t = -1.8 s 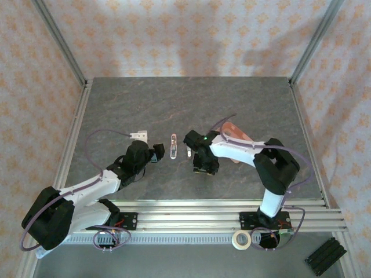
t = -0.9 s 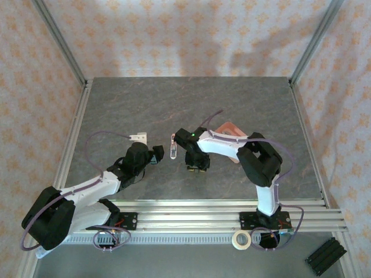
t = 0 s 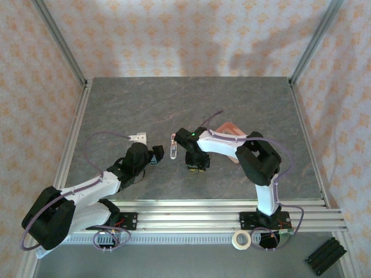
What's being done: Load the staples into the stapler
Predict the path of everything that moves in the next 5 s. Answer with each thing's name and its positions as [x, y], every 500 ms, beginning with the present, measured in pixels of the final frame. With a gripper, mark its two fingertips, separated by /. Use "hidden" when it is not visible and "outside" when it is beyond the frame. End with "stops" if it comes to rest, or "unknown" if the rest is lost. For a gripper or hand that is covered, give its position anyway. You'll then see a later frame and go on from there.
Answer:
robot's left gripper: [147, 147]/[160, 146] [148, 147]/[160, 146] [148, 147]/[160, 146] [146, 147]/[158, 146] [140, 148]/[153, 146] [133, 153]/[146, 151] [129, 155]/[142, 153] [128, 154]/[142, 153] [138, 150]/[152, 152] stops
robot's right gripper: [195, 169]/[200, 169] [196, 169]/[200, 169] [197, 168]/[199, 168] [197, 165]/[200, 165] [193, 159]/[196, 159] [189, 154]/[192, 154] [190, 152]/[192, 152] [188, 149]/[190, 149] [191, 145]/[193, 145] [191, 145]/[194, 145] [189, 148]/[192, 148]

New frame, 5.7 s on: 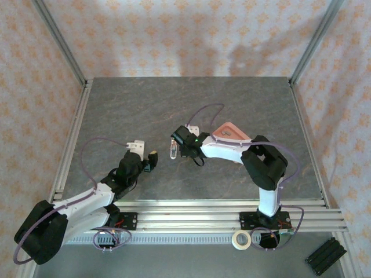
robot's left gripper: [140, 150]/[154, 152] [141, 149]/[155, 151] [141, 148]/[155, 151] [141, 148]/[155, 151] [141, 148]/[155, 150] [142, 148]/[156, 150] [144, 147]/[157, 150] [145, 147]/[159, 149] [147, 148]/[160, 151] [147, 146]/[161, 148] [147, 145]/[161, 148]
robot's right gripper: [188, 149]/[191, 149] [188, 148]/[191, 148] [189, 148]/[191, 148] [189, 150]/[192, 149] [189, 151]/[192, 151] [189, 150]/[195, 150] [214, 136]/[220, 137] [234, 145]/[239, 146] [227, 149]/[239, 151] [223, 155]/[231, 157] [219, 156]/[223, 158]

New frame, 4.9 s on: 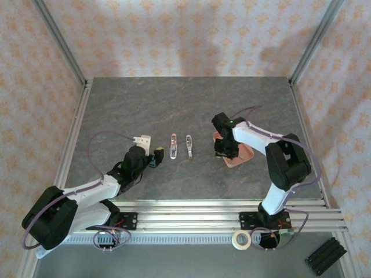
pink tray: [233, 147] [226, 154] [224, 155] [224, 155] [224, 155] [224, 155] [224, 155] [224, 155] [226, 155] [232, 155] [237, 156]
robot's left gripper: [147, 145]/[161, 148] [147, 144]/[160, 146] [146, 143]/[160, 146] [146, 144]/[160, 147] [146, 145]/[160, 147] [146, 145]/[160, 148] [151, 144]/[163, 148] [180, 150]/[190, 156] [204, 157]/[214, 163] [217, 154]/[226, 160] [214, 156]/[222, 162]
robot's right gripper: [220, 156]/[225, 157] [208, 161]/[212, 162] [213, 151]/[219, 154] [219, 155]/[224, 157] [219, 156]/[223, 158] [219, 157]/[222, 158] [222, 148]/[225, 149] [232, 143]/[235, 145] [241, 146]/[244, 147] [247, 148]/[249, 149] [246, 148]/[249, 149]

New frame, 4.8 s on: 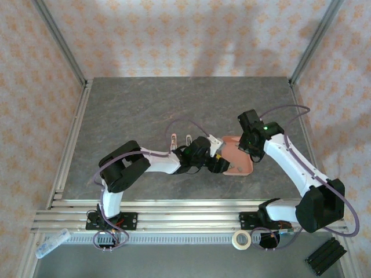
robot's left gripper: [221, 157]/[229, 164] [191, 144]/[201, 150] [148, 145]/[162, 147] [127, 150]/[143, 148] stops
robot's right gripper: [248, 148]/[251, 150] [230, 144]/[233, 145] [193, 142]/[196, 142] [177, 146]/[180, 146] [173, 146]/[176, 146] [172, 146]/[175, 146] [173, 147]/[175, 147] [174, 147]/[176, 148] [173, 149]/[176, 149] [173, 145]/[175, 145] [173, 144]/[175, 144]

